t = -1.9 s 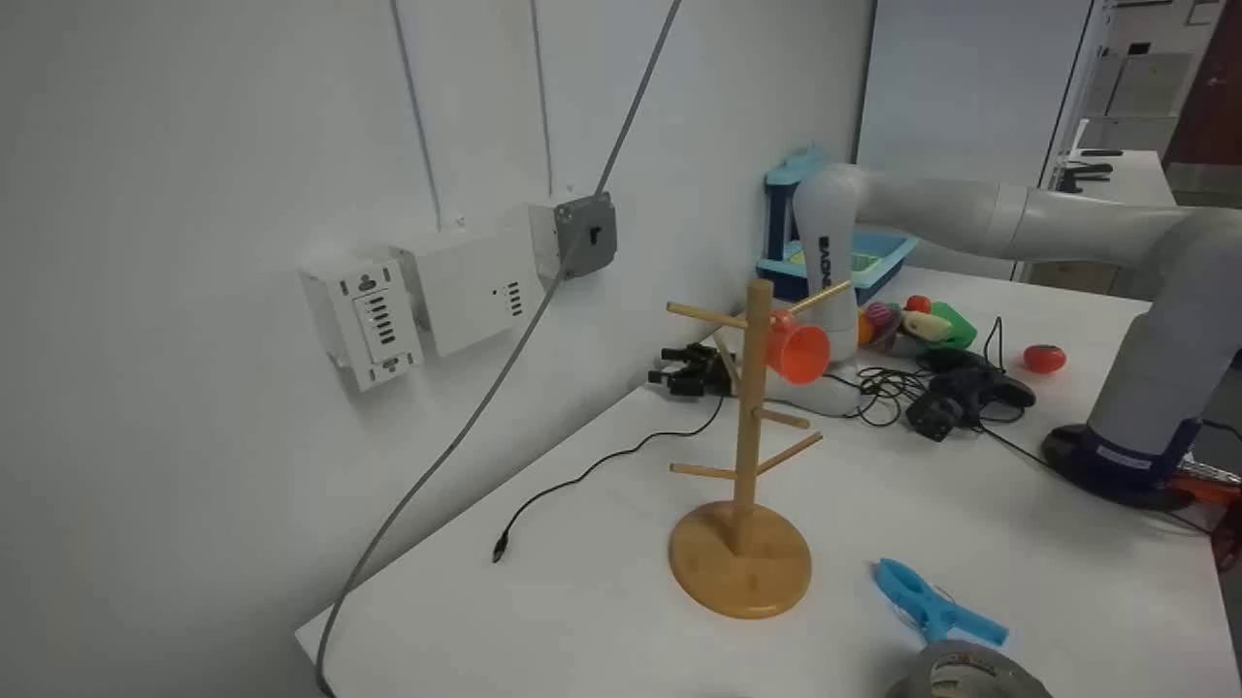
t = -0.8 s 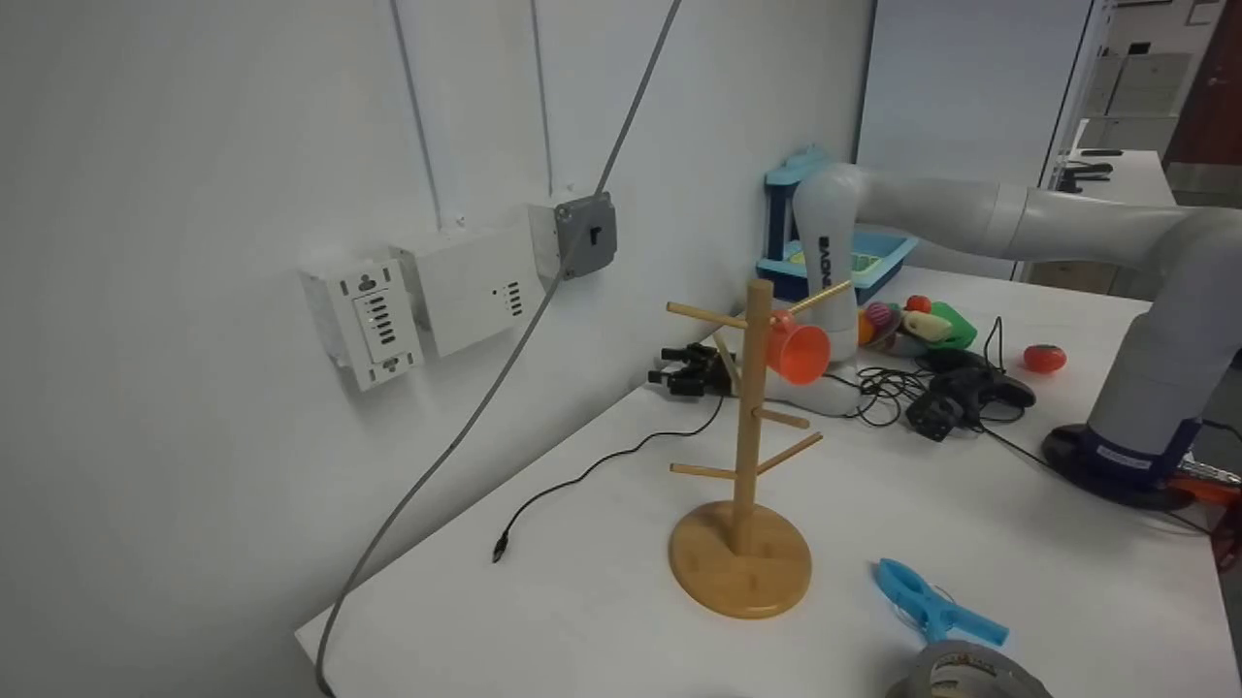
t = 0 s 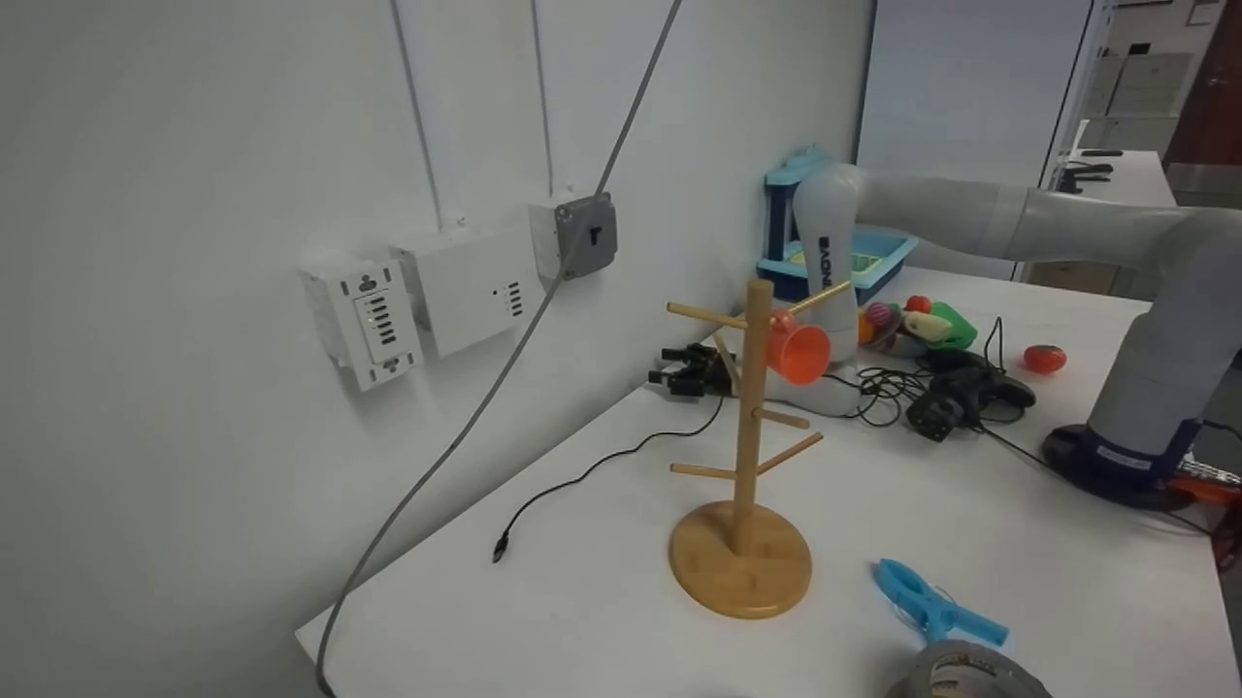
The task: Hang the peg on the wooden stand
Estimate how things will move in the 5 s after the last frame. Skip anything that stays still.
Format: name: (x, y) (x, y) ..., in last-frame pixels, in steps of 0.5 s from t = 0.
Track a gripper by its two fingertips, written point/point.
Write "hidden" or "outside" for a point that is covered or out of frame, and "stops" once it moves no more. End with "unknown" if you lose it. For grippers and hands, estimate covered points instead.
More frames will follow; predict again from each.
black two-finger gripper: outside outside outside outside (1195, 514)/(1170, 438) (1180, 535)/(1163, 466) (1094, 573)/(1097, 506) (993, 597)/(997, 542) (927, 598)/(925, 556) (908, 607)/(903, 569) (903, 620)/(896, 584)

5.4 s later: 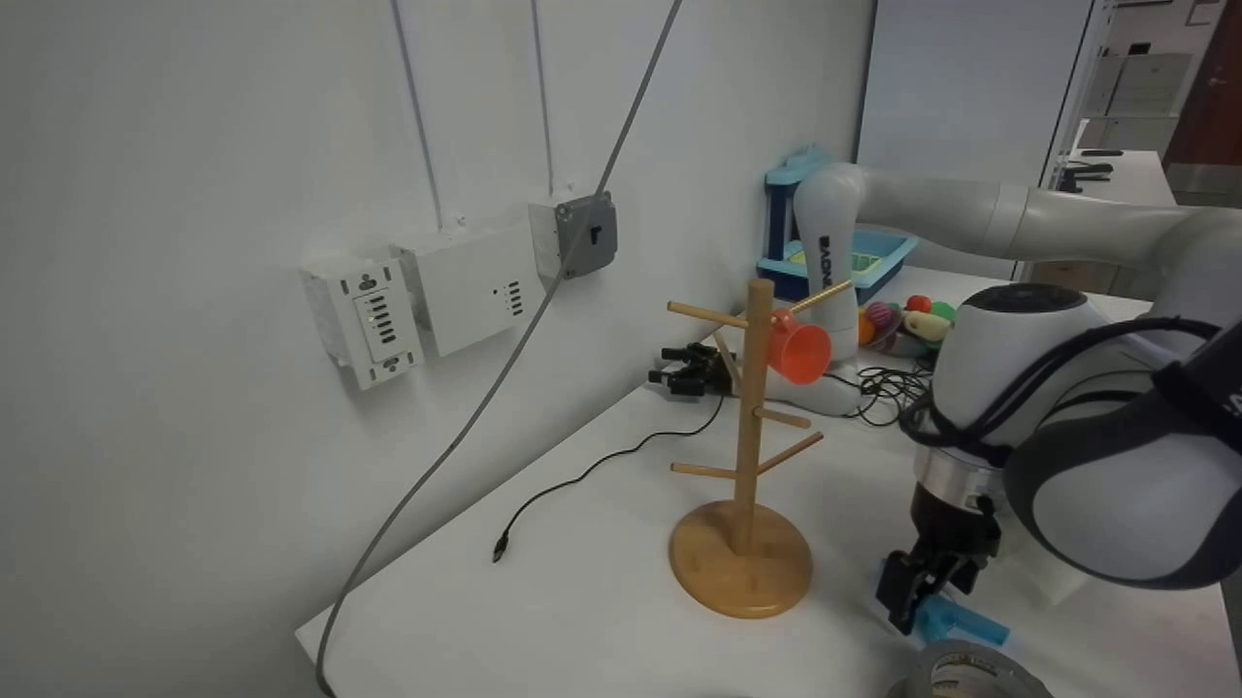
blue plastic clamp peg: (933, 609) (931, 607) (928, 605) (920, 572) (983, 543) (1030, 447) (1036, 399) (1025, 386) (984, 334) (937, 292) (904, 287)
black two-finger gripper: (898, 630)/(891, 595) (902, 628)/(898, 600) (904, 626)/(904, 603) (897, 594)/(901, 572) (971, 571)/(972, 548) (1031, 471)/(1032, 449) (1039, 421)/(1045, 400) (1028, 405)/(1033, 384) (979, 349)/(988, 334) (927, 304)/(938, 294) (894, 298)/(905, 289)

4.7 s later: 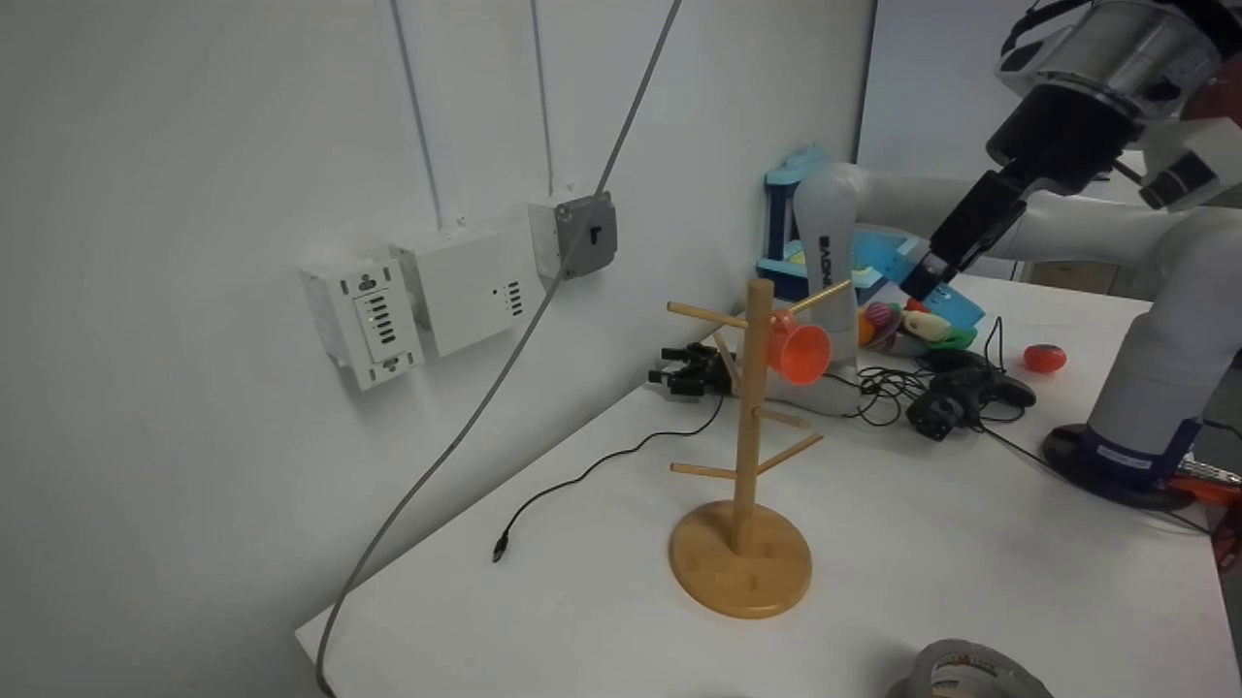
blue plastic clamp peg: (922, 283) (895, 289) (877, 308) (875, 298) (877, 286) (879, 288) (881, 296) (881, 311) (879, 316) (825, 323) (834, 334)
black two-finger gripper: (910, 295)/(922, 285) (887, 300)/(896, 290) (870, 319)/(879, 308) (869, 308)/(879, 298) (871, 297)/(881, 287) (874, 299)/(883, 290) (877, 306)/(886, 296) (871, 322)/(881, 310) (871, 326)/(881, 314) (876, 328)/(872, 316) (883, 335)/(875, 316)

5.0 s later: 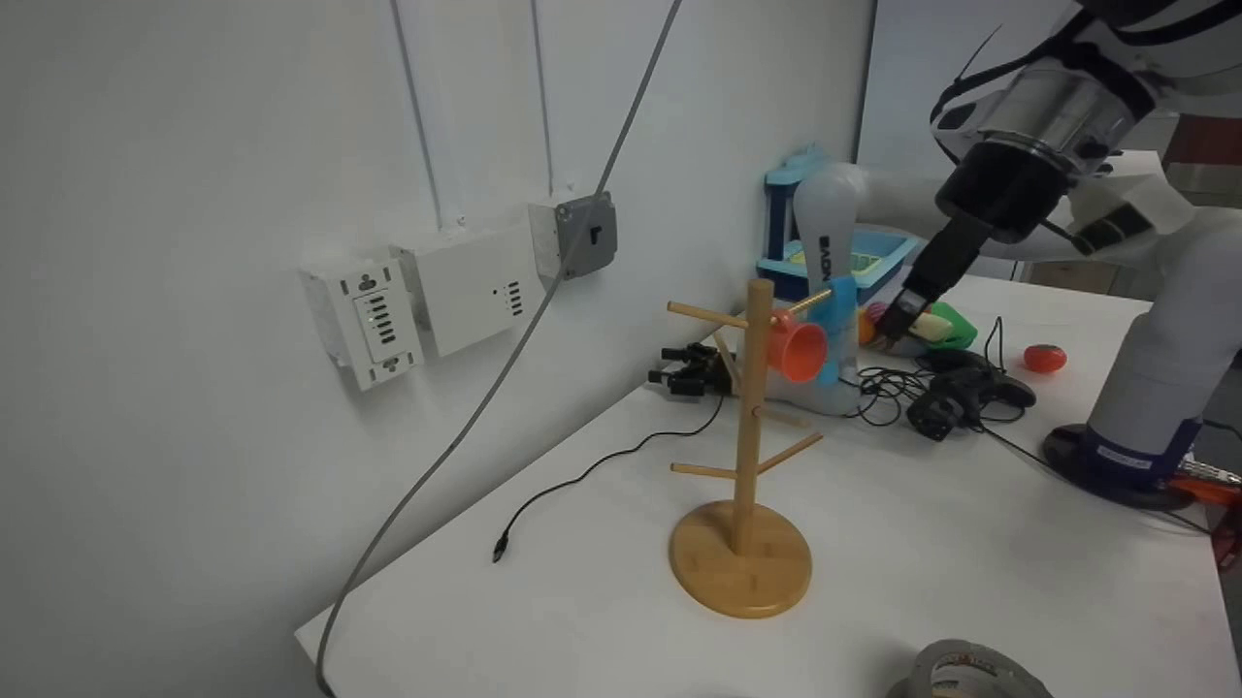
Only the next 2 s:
black two-finger gripper: (883, 335)/(875, 316) (914, 327)/(909, 304) (944, 283)/(934, 249) (985, 281)/(972, 240) (1025, 279)/(1009, 231)

